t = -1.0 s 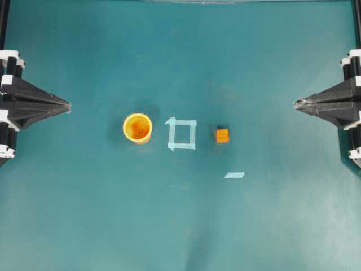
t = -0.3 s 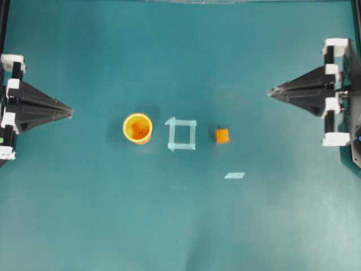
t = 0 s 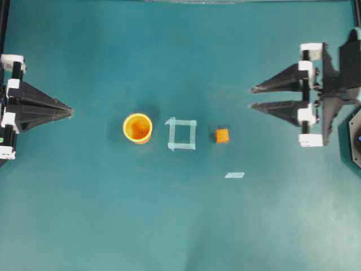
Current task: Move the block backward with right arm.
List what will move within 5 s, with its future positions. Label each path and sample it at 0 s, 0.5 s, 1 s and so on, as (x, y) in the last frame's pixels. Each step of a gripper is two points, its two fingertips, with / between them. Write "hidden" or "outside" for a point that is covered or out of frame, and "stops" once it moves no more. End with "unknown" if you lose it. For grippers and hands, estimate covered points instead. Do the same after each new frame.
orange block: (222, 135) (222, 135) (222, 135) (221, 134) (221, 133) (221, 112) (221, 84) hidden hidden hidden hidden
robot's right gripper: (252, 116)/(253, 81) (222, 133)/(223, 96) (220, 150)/(219, 116) (221, 156)/(220, 123) (222, 151)/(221, 126) (218, 136)/(218, 107) (217, 79)/(224, 52) (227, 22)/outside outside outside outside

